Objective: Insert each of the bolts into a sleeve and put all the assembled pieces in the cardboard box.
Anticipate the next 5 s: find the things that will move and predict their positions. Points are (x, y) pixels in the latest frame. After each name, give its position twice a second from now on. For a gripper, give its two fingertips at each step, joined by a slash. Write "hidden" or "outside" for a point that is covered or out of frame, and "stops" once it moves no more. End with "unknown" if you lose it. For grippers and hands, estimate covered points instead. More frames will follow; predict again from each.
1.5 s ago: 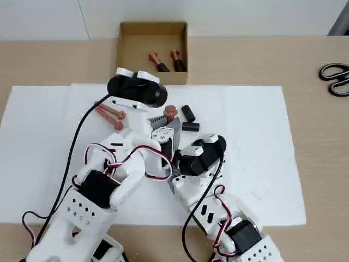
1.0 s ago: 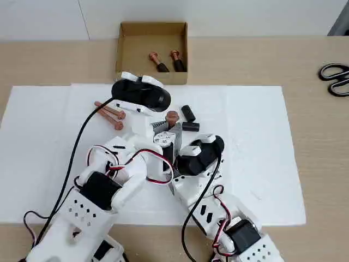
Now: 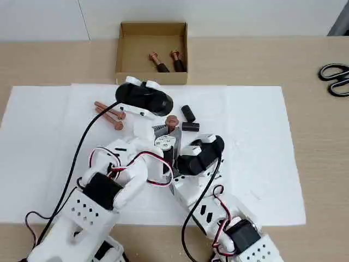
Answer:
copper bolt: (174, 130) (175, 139) (175, 148) (176, 154) (187, 144) (200, 132) hidden hidden hidden (164, 60) (160, 61)
black sleeve: (179, 158) (179, 158) (179, 159) (179, 158) (187, 149) (194, 105) (178, 54) (171, 53) (171, 59) (166, 62) (161, 63)
copper bolt with black sleeve: (159, 64) (159, 64) (159, 64) (159, 64) (159, 64) (159, 64) (159, 64) (158, 65) (158, 64) (156, 65) (151, 66)
left gripper: (168, 127)/(179, 128) (168, 134)/(179, 137) (168, 140)/(179, 147) (158, 142)/(172, 150) (113, 138)/(129, 139) (88, 146)/(97, 146) stops
right gripper: (172, 161)/(184, 156) (173, 161)/(185, 155) (173, 161)/(185, 155) (173, 159)/(185, 154) (180, 148)/(193, 145) (187, 106)/(199, 103) (172, 57)/(184, 53) (166, 56)/(177, 52) (168, 61)/(181, 56) (176, 60)/(192, 56) (198, 58)/(211, 57)

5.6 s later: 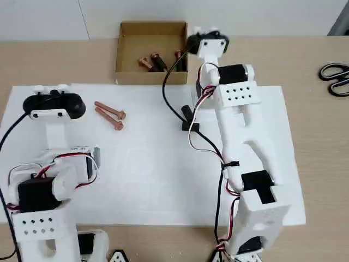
black sleeve: (190, 127) (190, 127) hidden hidden hidden (192, 129) (197, 130) (201, 131) (206, 132) stops
left gripper: (89, 148)/(98, 148) (34, 162)/(43, 158) (48, 156)/(57, 154) (62, 151)/(71, 151) (62, 151)/(71, 151) (62, 151)/(71, 151) (68, 151)/(77, 151) (74, 152)/(82, 152) (87, 121)/(96, 122) (97, 114)/(109, 112) (104, 113)/(119, 108)
right gripper: (198, 93)/(213, 93) (202, 130)/(206, 115) (194, 131)/(201, 117) (185, 133)/(196, 119) (186, 135)/(195, 121) (189, 135)/(195, 123) (193, 135)/(200, 124) (198, 134)/(204, 126) (202, 135)/(209, 126) stops

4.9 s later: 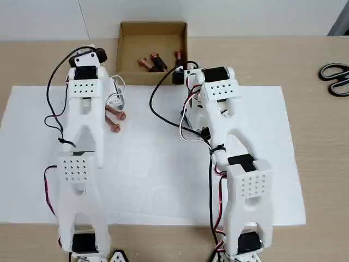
copper bolt: (111, 110) (112, 108) (113, 106) (113, 115) (113, 130) (114, 140) (115, 140) (116, 143) stops
copper bolt: (107, 120) (103, 123) (98, 126) hidden hidden hidden hidden hidden hidden (96, 127) (96, 127)
left gripper: (104, 114)/(119, 108) (106, 113)/(118, 109) (108, 112)/(117, 111) (109, 119)/(116, 121) (111, 130)/(115, 137) (112, 137)/(115, 147) (113, 138)/(115, 148) (114, 139)/(117, 151) (112, 127)/(118, 135) (105, 100)/(115, 102) (98, 107)/(107, 106)

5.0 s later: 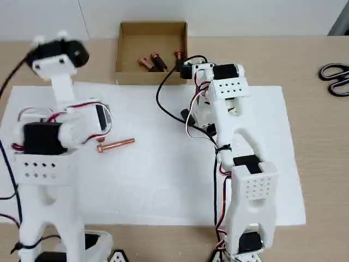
copper bolt: (116, 145) (116, 145) (116, 145) (116, 145) (116, 145) (116, 145) (116, 146) (117, 151) (117, 153) (115, 155) (107, 156)
left gripper: (98, 107)/(107, 106) (103, 120)/(112, 116) (108, 132)/(117, 126) (113, 145)/(122, 136) (108, 150)/(115, 140) (109, 151)/(114, 142) (107, 154)/(112, 144) (108, 155)/(113, 146) (108, 154)/(114, 148) (108, 152)/(116, 150) (103, 151)/(111, 152)

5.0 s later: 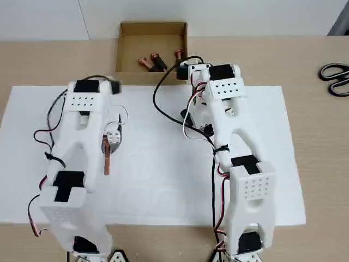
copper bolt: (107, 156) (110, 161) (111, 162) (111, 158) (106, 144) (96, 133) (102, 124) (107, 114) (113, 107) (124, 109) (141, 117)
black sleeve: (210, 130) (210, 130) (210, 130) (210, 130) (211, 126) (211, 110) (201, 117) (191, 124) (181, 133) (171, 145) (164, 151)
left gripper: (103, 151)/(111, 152) (107, 156)/(115, 158) (109, 155)/(118, 158) (109, 149)/(118, 151) (104, 135)/(114, 137) (93, 125)/(104, 126) (94, 115)/(105, 114) (96, 105)/(107, 102) (99, 97)/(110, 93) (111, 99)/(123, 95) (129, 107)/(141, 104)
right gripper: (206, 133)/(214, 125) (206, 133)/(214, 125) (206, 133)/(214, 125) (206, 133)/(214, 125) (206, 128)/(215, 121) (205, 111)/(216, 105) (195, 120)/(206, 114) (185, 128)/(196, 122) (175, 137)/(187, 131) (165, 148)/(177, 142) (158, 154)/(169, 147)

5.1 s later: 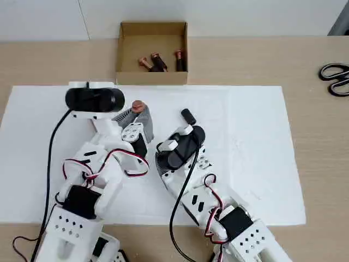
copper bolt: (145, 120) (149, 123) (150, 128) (151, 128) (151, 129) (151, 130) (152, 134) (153, 140) (155, 146) (157, 151) (159, 154)
black sleeve: (163, 151) (163, 151) (163, 151) (163, 152) (162, 154) (161, 157) stops
left gripper: (134, 110)/(146, 107) (137, 112)/(150, 109) (138, 117)/(151, 115) (139, 117)/(152, 114) (139, 117)/(152, 114) (139, 118)/(152, 115) (140, 123)/(153, 120) (142, 130)/(155, 128) (144, 137)/(157, 136) (145, 141)/(159, 143) (146, 142)/(161, 149)
right gripper: (156, 154)/(168, 147) (156, 154)/(168, 147) (156, 154)/(168, 148) (157, 154)/(168, 148) (156, 157)/(168, 150) (155, 159)/(166, 152) stops

